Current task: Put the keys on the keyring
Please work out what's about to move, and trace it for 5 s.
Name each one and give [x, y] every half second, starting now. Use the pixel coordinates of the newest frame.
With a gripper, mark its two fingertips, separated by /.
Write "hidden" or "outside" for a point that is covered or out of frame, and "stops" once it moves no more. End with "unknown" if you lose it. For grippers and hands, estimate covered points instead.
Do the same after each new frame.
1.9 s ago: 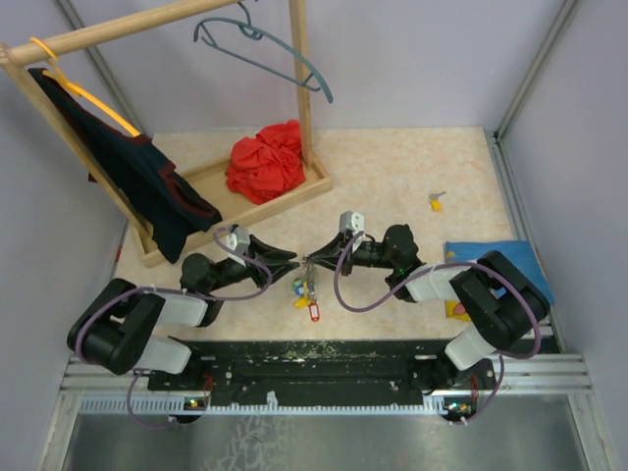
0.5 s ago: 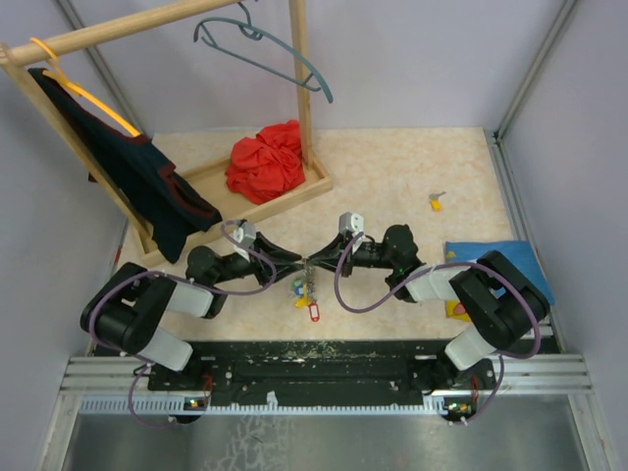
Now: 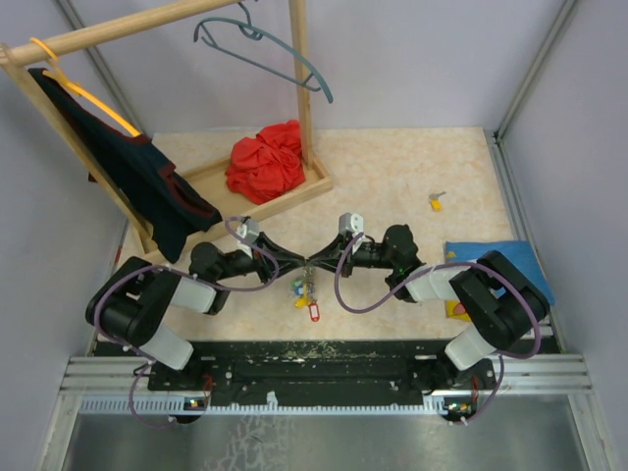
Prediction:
robot's left gripper: [304, 258]/[305, 261] [303, 257]/[303, 257] [309, 258]/[309, 258] [309, 262]/[309, 262] [309, 263]/[309, 263] [310, 261]/[312, 267] [311, 264]/[313, 270] [308, 264]/[310, 269] [309, 267]/[310, 271] stops
robot's right gripper: [306, 260]/[307, 259] [308, 264]/[308, 259] [322, 261]/[324, 254] [321, 263]/[322, 255] [313, 267]/[314, 261] [313, 264]/[313, 263] [314, 268]/[314, 267] stops

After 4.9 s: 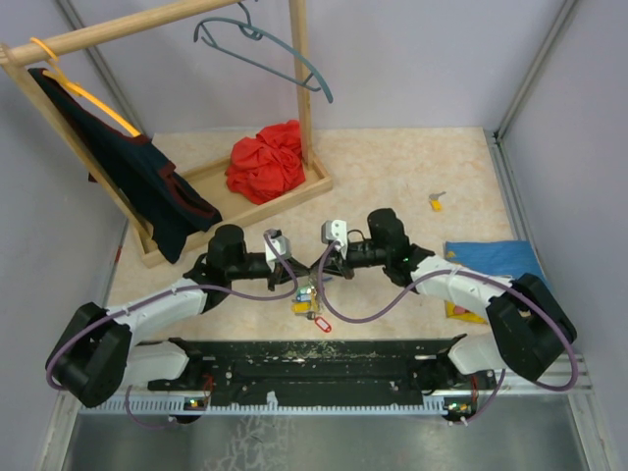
key with yellow tag: [436, 201] [436, 201] [436, 201] hidden [434, 204] [424, 216] [414, 228] [382, 259] [374, 269] stops
robot's left gripper: [310, 272]/[310, 272] [307, 265]/[307, 265] [304, 262]/[304, 262] [300, 259]/[300, 259] stops
robot's right gripper: [310, 269]/[310, 268] [316, 266]/[319, 254] [340, 225]/[367, 206] [401, 194]/[428, 191] [422, 199]/[441, 200] [427, 202]/[436, 202] [420, 220]/[424, 220] [377, 257]/[383, 257] [370, 261]/[382, 257] [365, 261]/[377, 258] [364, 265]/[375, 264]

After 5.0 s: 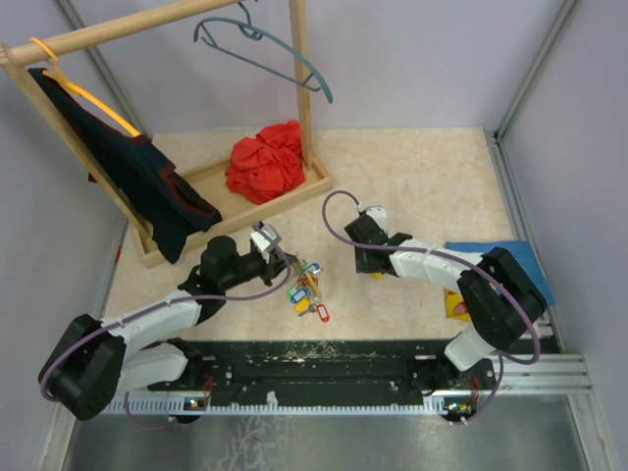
robot's right gripper: [363, 265]/[375, 264] [369, 262]/[371, 262] [364, 267]/[365, 267] [346, 273]/[350, 270] [350, 278]/[359, 273] [354, 280]/[363, 277] [354, 277]/[361, 274] [349, 275]/[356, 273] stops

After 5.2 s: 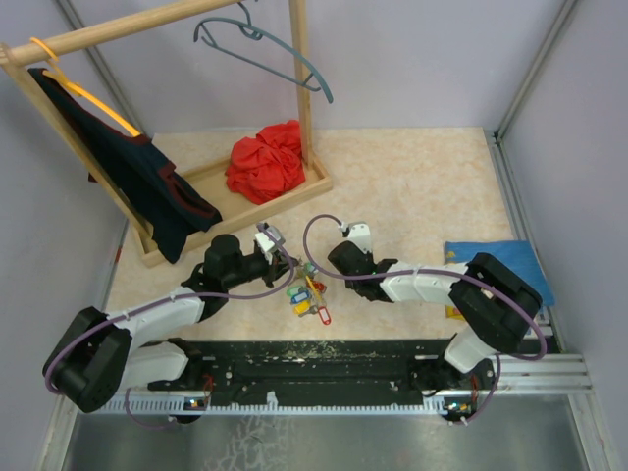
robot's right gripper: [354, 273]/[356, 273] [353, 273]/[353, 273] [349, 261]/[350, 261] [329, 264]/[330, 263] [317, 263]/[317, 263] [313, 267]/[313, 267] [313, 267]/[313, 267] [313, 267]/[313, 266] [330, 272]/[330, 272] [359, 275]/[360, 275] [349, 264]/[351, 262]

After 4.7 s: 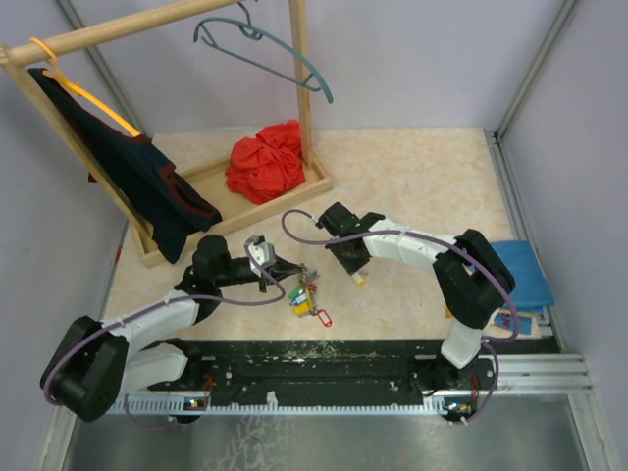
key with yellow tag: [356, 276] [355, 274] [354, 273] [354, 273] [353, 274] [353, 274] [341, 262] hidden hidden hidden hidden
robot's right gripper: [354, 269]/[355, 268] [346, 263]/[350, 260] [351, 268]/[357, 264] [346, 260]/[350, 257] [347, 263]/[350, 261] [349, 264]/[349, 263] [339, 254]/[339, 253] [322, 267]/[322, 267] [314, 270]/[314, 269] [308, 272]/[308, 272] [308, 269]/[308, 268]

